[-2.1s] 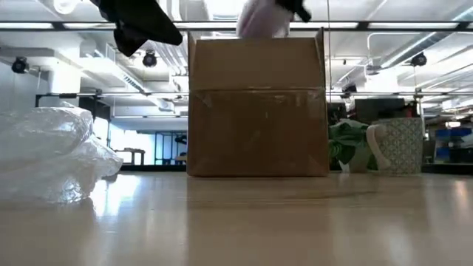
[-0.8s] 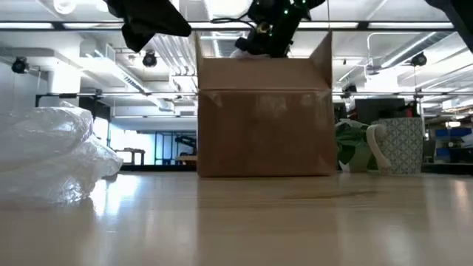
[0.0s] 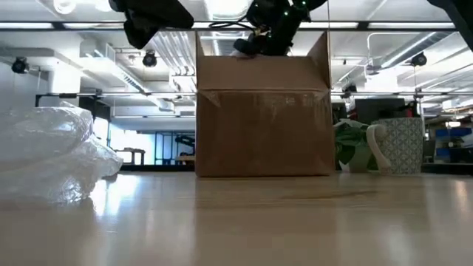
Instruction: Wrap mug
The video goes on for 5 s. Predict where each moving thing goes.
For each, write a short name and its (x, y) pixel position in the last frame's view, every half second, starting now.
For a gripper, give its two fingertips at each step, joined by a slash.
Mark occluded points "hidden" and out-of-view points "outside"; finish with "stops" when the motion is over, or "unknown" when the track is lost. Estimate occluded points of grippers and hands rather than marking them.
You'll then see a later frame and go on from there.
bubble wrap sheet: (50, 157) (50, 157) (50, 157) (50, 157) (50, 157) (84, 161) (117, 165) (134, 168) (128, 170) (122, 171) (111, 171)
cardboard box: (265, 112) (265, 108) (256, 107) stops
left gripper: (190, 27)/(193, 22) (190, 27)/(193, 22) (188, 30)/(191, 26) (160, 54)/(164, 50) (97, 81)/(101, 78) (124, 88)/(129, 84) (151, 94)/(156, 90) (144, 96)/(150, 92) (85, 93)/(93, 90) (27, 90)/(35, 87) (35, 81)/(44, 78)
right gripper: (244, 78)/(260, 81) (244, 61)/(265, 65) (242, 38)/(261, 40) (268, 4)/(276, 16) outside outside outside (271, 40)/(302, 68) (225, 97)/(252, 127) (180, 153)/(201, 186) (157, 146)/(167, 164)

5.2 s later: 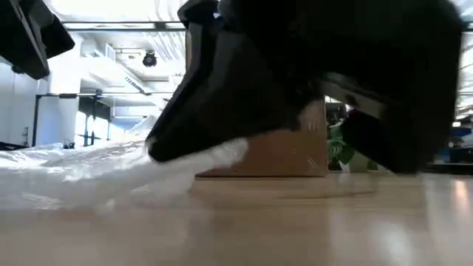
bubble wrap sheet: (107, 171) (107, 134) (110, 110) (115, 110) (117, 111) (117, 111) (117, 112) (117, 112) (127, 109) (143, 103) (157, 100)
left gripper: (38, 78)/(47, 74) (55, 30)/(63, 29) (66, 2)/(72, 1) outside outside outside outside outside outside (41, 61)/(46, 58) outside
right gripper: (149, 143)/(154, 155) (173, 54)/(177, 60) (191, 3)/(195, 7) (198, 12)/(202, 18) (199, 16)/(204, 23) (198, 18)/(204, 25) (199, 23)/(204, 29) (199, 26)/(204, 32) (230, 15)/(235, 20) (271, 0)/(276, 1) outside

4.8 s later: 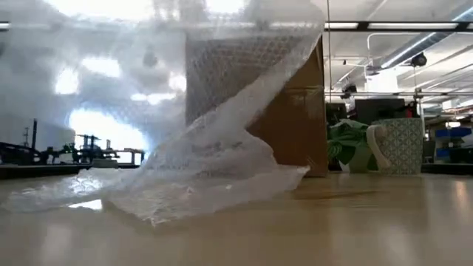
bubble wrap sheet: (152, 100) (166, 100) (233, 89) (234, 95) (222, 106) (206, 125) (206, 135) (222, 122) (236, 204) (236, 206) (236, 208)
left gripper: outside outside outside (44, 21)/(51, 21) outside outside (6, 44)/(15, 40) outside (29, 134)/(36, 131) (38, 139)/(45, 136) (52, 126)/(58, 122)
right gripper: outside (186, 157)/(190, 161) (418, 106)/(427, 106) (411, 37)/(417, 39) (404, 39)/(411, 41) (355, 48)/(367, 54) (342, 102)/(367, 113) (351, 103)/(381, 120) (375, 71)/(379, 74) (394, 113)/(399, 116) (391, 136)/(395, 140)

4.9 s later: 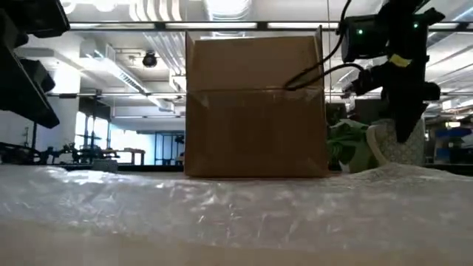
patterned mug: (395, 146) (353, 137) (310, 129) (268, 120) (266, 121) stops
bubble wrap sheet: (236, 208) (236, 208) (236, 209) (236, 209) (239, 209) (254, 202) (276, 191) (299, 180) (301, 174) (300, 170) (301, 168)
left gripper: (52, 126)/(58, 123) (51, 123)/(58, 119) (50, 119)/(58, 115) (50, 116)/(58, 112) (50, 115)/(59, 111) (44, 112)/(62, 108) (34, 107)/(67, 105) (24, 102)/(71, 102) (113, 66)/(136, 71) (207, 34)/(202, 44) (223, 50)/(214, 62)
right gripper: (399, 139)/(402, 142) (361, 127)/(367, 133) (323, 114)/(332, 123) (285, 102)/(296, 114) (400, 51)/(408, 59) outside outside outside outside (283, 32)/(312, 37) (276, 36)/(302, 40)

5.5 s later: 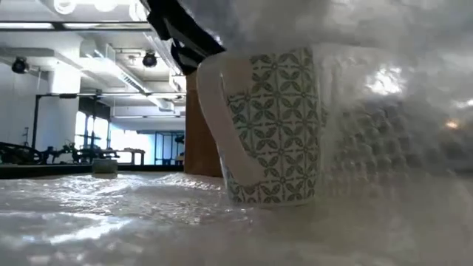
patterned mug: (263, 124) (252, 122) (261, 123) (263, 124) (259, 124) (256, 125) (259, 123) (273, 119) (276, 123) stops
left gripper: (240, 65)/(225, 80) (216, 66)/(207, 84) (216, 26)/(208, 38) (223, 24)/(215, 34) (231, 54)/(221, 66) (236, 72)/(225, 85) (238, 65)/(228, 77) (250, 48)/(240, 56) (253, 74)/(244, 85) stops
right gripper: (270, 41)/(292, 43) (270, 28)/(292, 29) (297, 41)/(315, 44) (301, 40)/(317, 45) (286, 27)/(300, 31) (280, 5)/(293, 8) (281, 43)/(299, 44) (285, 63)/(303, 65) (285, 35)/(305, 37) (262, 18)/(281, 18) (263, 23)/(285, 25)

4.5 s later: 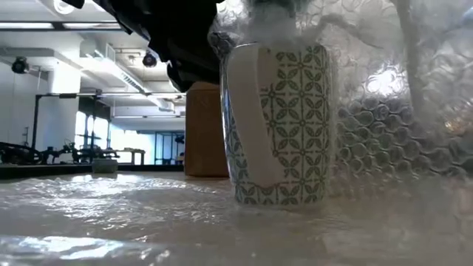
patterned mug: (276, 123) (276, 123) (276, 122) (278, 122) (277, 122) (285, 121) (289, 121) (288, 121) (288, 121) (294, 121) (292, 120)
bubble wrap sheet: (307, 168) (306, 172) (305, 176) (302, 181) (302, 181) (305, 180) stops
left gripper: (253, 74)/(244, 85) (253, 74)/(245, 85) (254, 74)/(245, 85) (256, 74)/(247, 85) (255, 74)/(246, 85) (259, 72)/(251, 83) (259, 71)/(251, 83) (259, 71)/(251, 83) (259, 71)/(251, 83) (264, 71)/(255, 83) (259, 70)/(250, 82)
right gripper: (262, 18)/(281, 18) (263, 23)/(285, 25) (264, 28)/(290, 31) (277, 66)/(292, 68) (285, 26)/(299, 28) (288, 70)/(303, 72) (277, 45)/(292, 46) (277, 46)/(292, 47) (275, 49)/(290, 51) (286, 69)/(300, 71) (278, 53)/(292, 55)

